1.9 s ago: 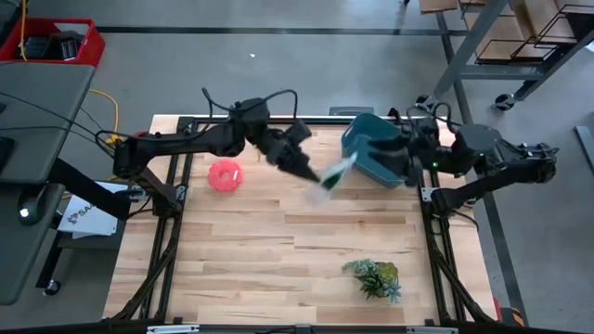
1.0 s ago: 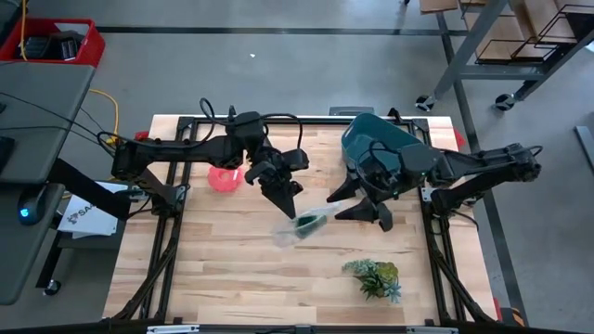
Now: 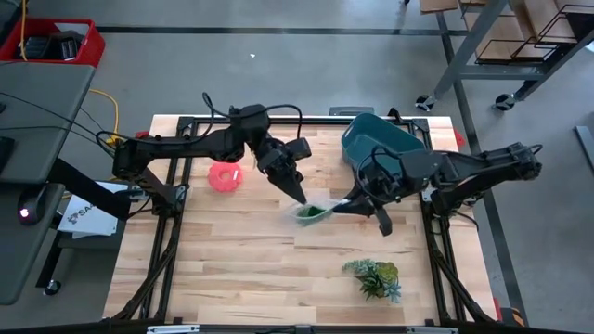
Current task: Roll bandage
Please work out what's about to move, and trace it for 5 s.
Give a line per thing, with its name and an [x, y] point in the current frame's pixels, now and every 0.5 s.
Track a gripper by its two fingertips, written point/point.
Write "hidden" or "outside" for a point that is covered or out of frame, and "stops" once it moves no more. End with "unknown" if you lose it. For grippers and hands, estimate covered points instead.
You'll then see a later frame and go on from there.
clear zip bag with green bandage: [314, 212] [316, 210] [319, 209] [320, 208] [319, 210] [319, 208] [314, 203] [302, 192] [294, 196] [292, 205] [293, 207]
robot's left gripper: [305, 204]/[304, 203] [302, 209]/[301, 212] [288, 191]/[286, 198] [300, 189]/[298, 205] [301, 198]/[298, 215] [304, 195]/[304, 210] [298, 200]/[298, 200] [283, 192]/[283, 192] [270, 200]/[270, 200] [268, 208]/[268, 208] [272, 210]/[272, 210]
robot's right gripper: [333, 209]/[333, 209] [340, 199]/[340, 199] [331, 211]/[331, 211] [330, 204]/[330, 204] [330, 204]/[330, 204] [330, 204]/[330, 204] [328, 208]/[328, 202] [318, 188]/[321, 176] [313, 180]/[314, 171] [313, 189]/[313, 179] [311, 192]/[311, 184]

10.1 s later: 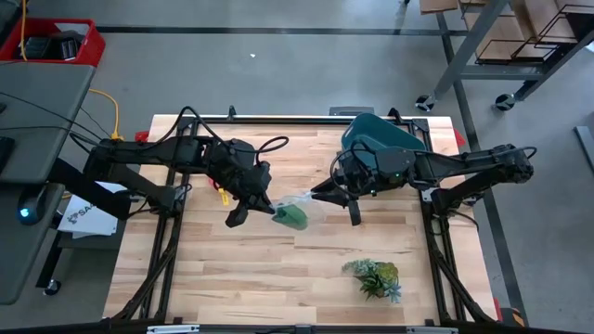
clear zip bag with green bandage: [297, 212] [297, 208] [302, 214] [309, 226] [301, 223] [301, 223] [301, 223] [300, 222] [293, 217] [289, 222] [288, 212]
robot's left gripper: [274, 212]/[274, 212] [273, 212]/[273, 212] [267, 202]/[265, 214] [306, 188]/[305, 204] [271, 201]/[274, 214] [271, 197]/[270, 208] [283, 198]/[276, 207] [281, 213]/[272, 220] [276, 221]/[275, 222] [271, 225]/[271, 225] [275, 191]/[275, 191]
robot's right gripper: [312, 195]/[312, 191] [311, 190]/[311, 190] [319, 185]/[319, 185] [317, 191]/[317, 191] [332, 199]/[332, 199] [332, 200]/[332, 200] [331, 198]/[331, 198] [331, 198]/[331, 198] [331, 202]/[331, 202] [331, 211]/[331, 211] [308, 194]/[308, 189]

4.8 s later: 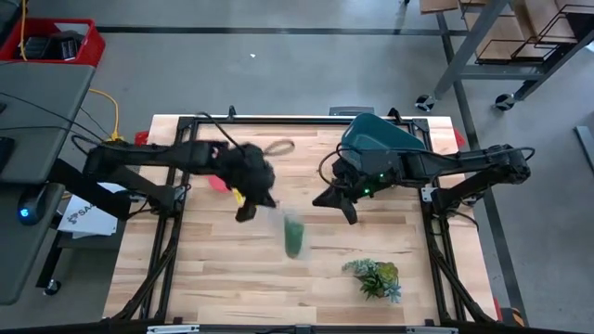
clear zip bag with green bandage: [290, 234] [286, 178] [288, 192] [288, 199] [293, 199] [296, 199] [297, 199] [297, 197] [295, 191] [292, 189] [290, 188]
robot's left gripper: [274, 207]/[274, 207] [277, 182]/[277, 182] [274, 189]/[274, 189] [272, 196]/[272, 196] [279, 196]/[279, 196] [282, 196]/[282, 196] [284, 193]/[284, 193] [279, 191]/[278, 196] [256, 172]/[255, 185] [263, 174]/[265, 187] [270, 171]/[270, 185]
robot's right gripper: [314, 203]/[314, 203] [306, 190]/[305, 176] [307, 190]/[306, 172] [307, 187]/[306, 170] [308, 196]/[305, 179] [309, 200]/[306, 183] [309, 201]/[307, 193] [308, 191]/[308, 190] [307, 181]/[307, 181] [305, 179]/[305, 179] [304, 176]/[304, 176]

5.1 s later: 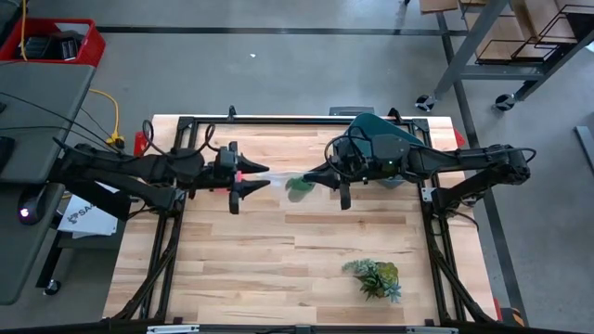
clear zip bag with green bandage: [290, 187] [290, 180] [291, 175] [305, 175] [313, 177] [320, 178] [319, 178] [315, 177] [311, 176] [311, 161] [316, 167]
robot's left gripper: [269, 170]/[270, 182] [270, 167]/[270, 167] [265, 166]/[265, 166] [281, 165]/[281, 165] [315, 165]/[315, 165] [315, 162]/[315, 162] [318, 161]/[318, 161] [316, 163]/[316, 163] [312, 157]/[312, 157] [310, 140]/[310, 140] [311, 151]/[311, 151]
robot's right gripper: [304, 175]/[304, 175] [304, 170]/[304, 170] [308, 165]/[308, 161] [317, 162]/[318, 150] [310, 163]/[311, 155] [312, 161]/[313, 153] [312, 163]/[313, 155] [314, 158]/[314, 158] [316, 160]/[316, 160] [316, 171]/[316, 171] [311, 155]/[315, 143]

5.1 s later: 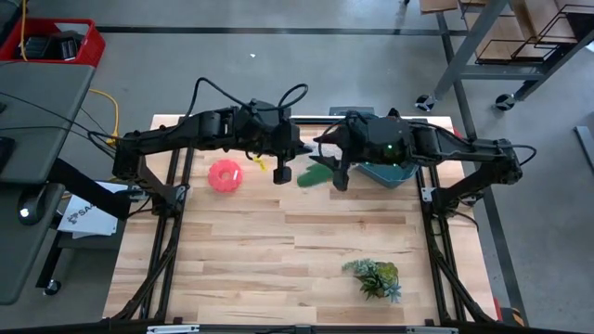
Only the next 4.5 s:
clear zip bag with green bandage: [317, 170] [319, 172] [319, 167] [320, 167] [311, 165] [302, 160] [294, 160] [284, 156] [286, 155] [298, 170]
robot's left gripper: [311, 151]/[311, 151] [312, 155]/[312, 155] [311, 155]/[311, 155] [311, 155]/[311, 155] [308, 149]/[308, 149] [309, 144]/[309, 144] [297, 144]/[297, 144] [284, 139]/[284, 139] [279, 136]/[279, 136] [289, 158]/[289, 158]
robot's right gripper: [311, 155]/[314, 140] [311, 158]/[314, 143] [309, 152]/[309, 149] [309, 155]/[311, 149] [312, 154]/[312, 153] [315, 156]/[315, 156] [318, 158]/[318, 158] [320, 162]/[320, 162] [317, 155]/[320, 148] [355, 142]/[365, 133]

